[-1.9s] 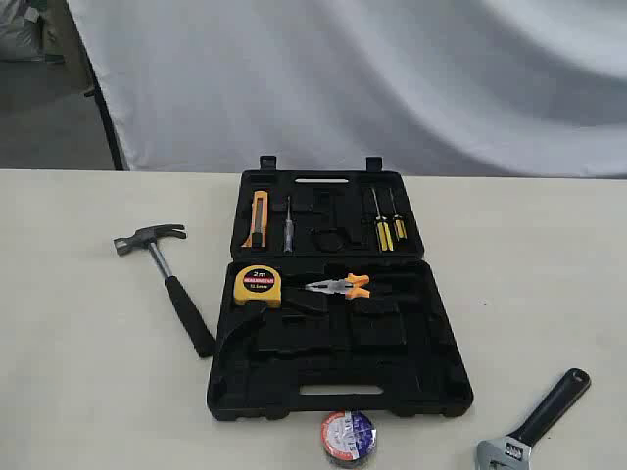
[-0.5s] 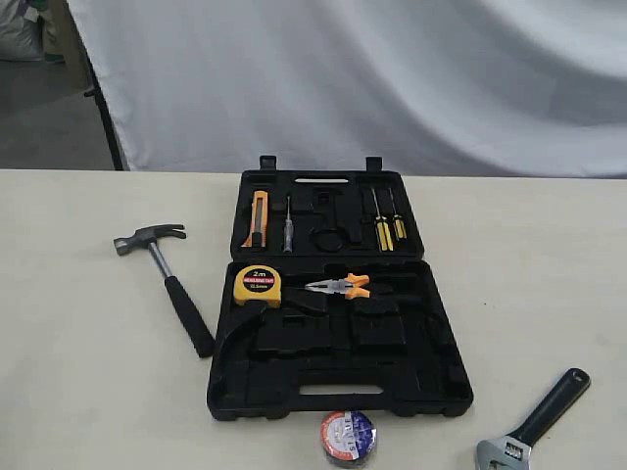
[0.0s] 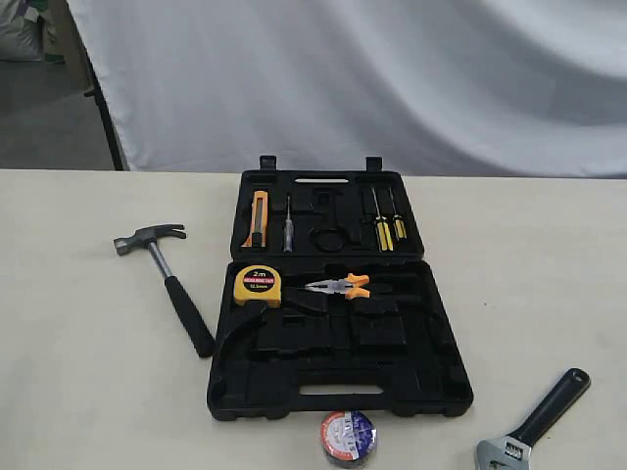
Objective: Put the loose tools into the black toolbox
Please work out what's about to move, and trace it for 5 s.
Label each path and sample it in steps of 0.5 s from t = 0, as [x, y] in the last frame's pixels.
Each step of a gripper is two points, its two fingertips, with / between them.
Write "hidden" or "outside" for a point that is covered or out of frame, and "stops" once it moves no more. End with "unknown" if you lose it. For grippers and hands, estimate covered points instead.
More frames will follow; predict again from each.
claw hammer with black handle: [170, 285] [170, 285] [170, 285] [170, 285] [170, 285] [170, 285] [170, 285] [170, 285] [170, 285] [146, 301] [108, 374]
robot's right gripper: outside outside outside outside [604, 398]/[604, 398] [478, 359]/[481, 359] [272, 306]/[328, 287] [194, 284]/[243, 259] [152, 277]/[198, 254] [153, 299]/[173, 286] [78, 398]/[97, 382]

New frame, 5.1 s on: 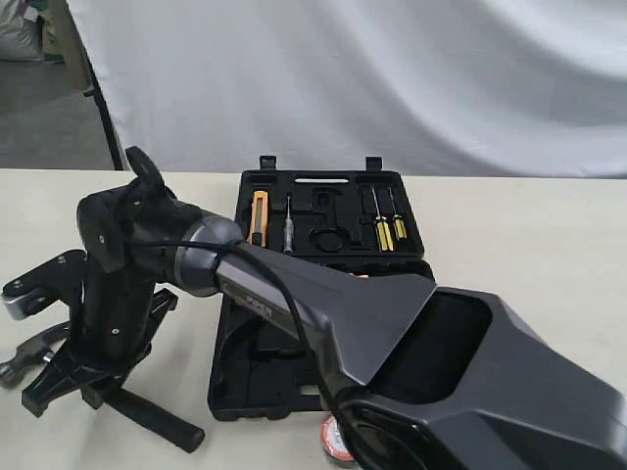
claw hammer with black handle: [100, 391] [103, 464] [154, 468] [162, 468] hidden hidden [236, 429] [317, 346] [324, 337] [331, 328] [334, 339]
robot's right gripper: [85, 403]/[104, 387] outside outside outside outside/[159, 413] outside/[148, 454] [146, 443]/[157, 423] [254, 329]/[259, 313] [297, 324]/[299, 309] [263, 336]/[264, 321] [268, 356]/[268, 342]

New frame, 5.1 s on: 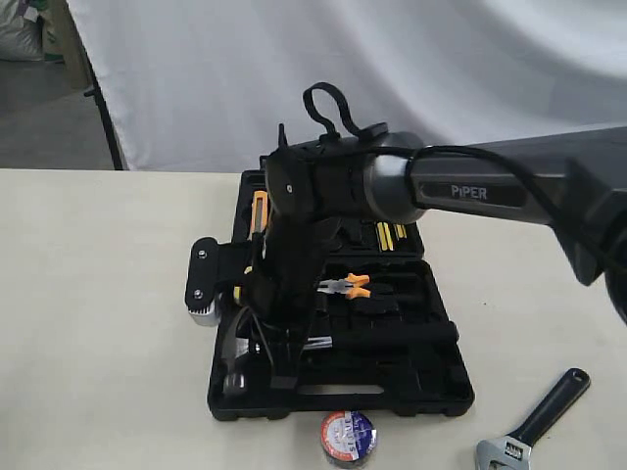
robot's right gripper: [269, 356]/[269, 342] [277, 349]/[277, 335] [274, 358]/[275, 344] [274, 358]/[275, 344] [272, 356]/[274, 342] [271, 356]/[273, 342] [257, 333]/[266, 295] [263, 366]/[269, 341] [264, 324]/[264, 324] [304, 362]/[304, 362] [305, 324]/[305, 324]

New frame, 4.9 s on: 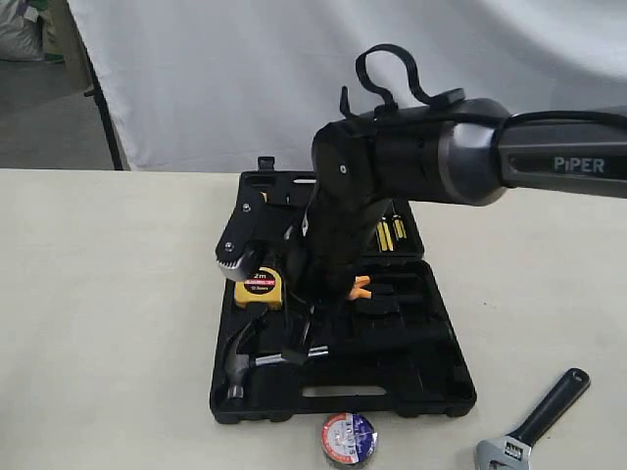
robot's right gripper: [301, 316]/[301, 316] [326, 348]/[326, 348] [307, 304]/[307, 304] [300, 352]/[300, 352] [300, 337]/[300, 337] [282, 359]/[282, 359] [284, 361]/[284, 361] [344, 246]/[344, 246] [478, 330]/[478, 330] [371, 403]/[421, 362] [317, 468]/[381, 421]

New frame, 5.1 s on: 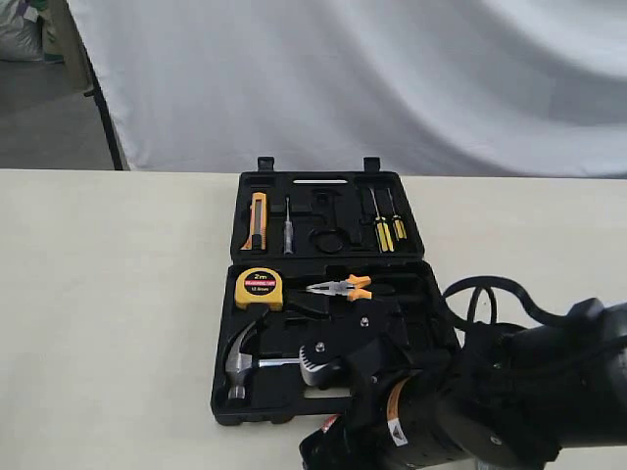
roll of electrical tape: [348, 441] [342, 442] [332, 424] [313, 336] [321, 292] [329, 248] hidden hidden hidden [321, 234] [322, 236]
robot's right gripper: [312, 468]/[376, 424] [317, 468]/[363, 436] [319, 460]/[366, 424] [312, 317]/[360, 290] [336, 214]/[378, 204] [307, 226]/[342, 215] [321, 234]/[356, 227] [315, 242]/[350, 232] [313, 242]/[350, 232] [299, 222]/[357, 207] [326, 231]/[327, 230]

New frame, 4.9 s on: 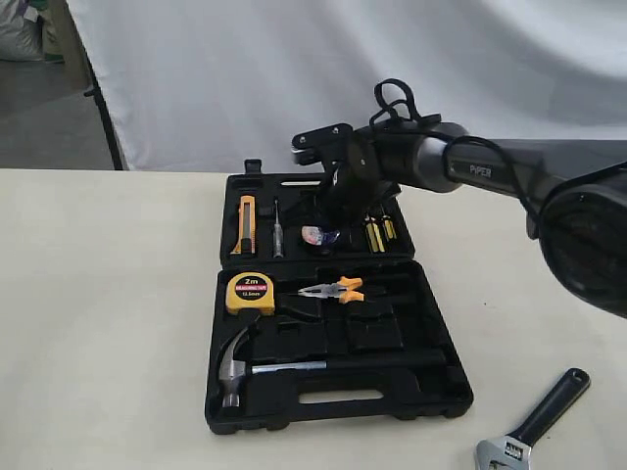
robot's right gripper: [322, 223]/[330, 221] [327, 233]/[327, 233] [321, 232]/[321, 232] [319, 233]/[319, 233] [365, 182]/[365, 182] [445, 239]/[445, 239] [532, 307]/[532, 307] outside outside [566, 415]/[561, 355] [551, 452]/[532, 395]

